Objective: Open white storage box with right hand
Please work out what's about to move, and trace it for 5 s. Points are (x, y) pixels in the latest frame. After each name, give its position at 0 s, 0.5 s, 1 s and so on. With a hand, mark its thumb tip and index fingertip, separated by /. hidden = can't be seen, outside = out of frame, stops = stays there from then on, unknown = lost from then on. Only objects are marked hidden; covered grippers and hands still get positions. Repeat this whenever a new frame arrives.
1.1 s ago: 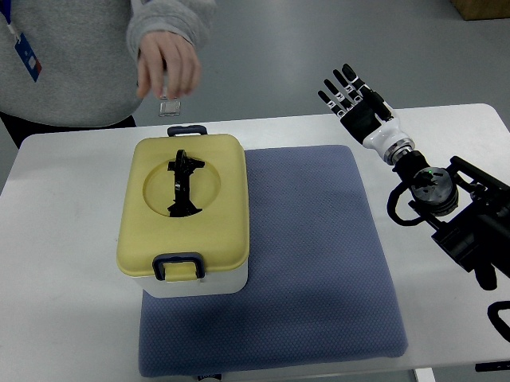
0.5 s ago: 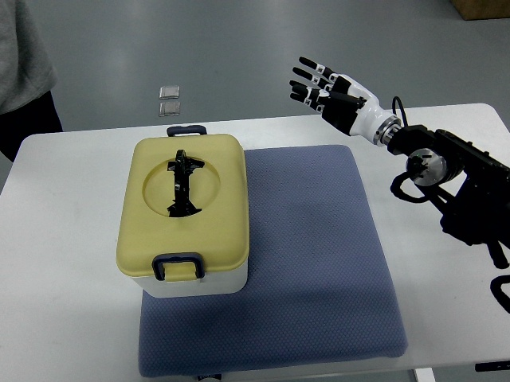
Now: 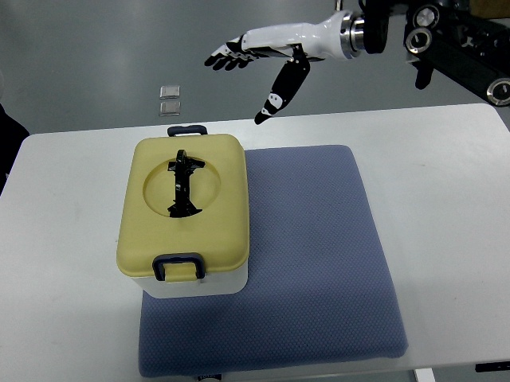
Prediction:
yellow lid with black handle: (184, 203) (184, 203) (184, 203) (184, 203) (199, 170) (225, 114) (312, 120) (349, 166) (328, 210) (317, 229) (312, 231)
right robot hand: (257, 122)/(206, 63) (236, 150)/(178, 99) (215, 178)/(150, 135) (196, 187)/(143, 166) (212, 146)/(174, 140) (251, 81)/(220, 77) (334, 86)/(309, 84) (365, 135)/(342, 134) (344, 184)/(321, 184) (328, 210)/(298, 196) (339, 196)/(293, 152)

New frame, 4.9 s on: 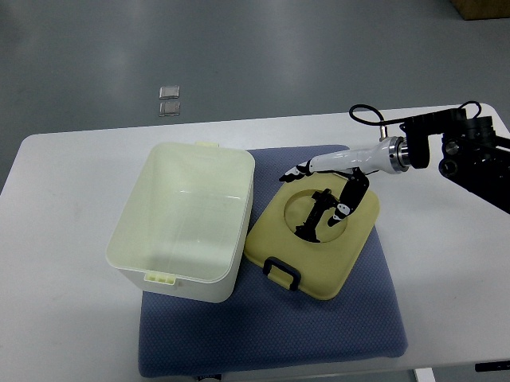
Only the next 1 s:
right robot hand: (331, 224)/(281, 180) (372, 94)/(338, 49) (397, 75)/(377, 46)

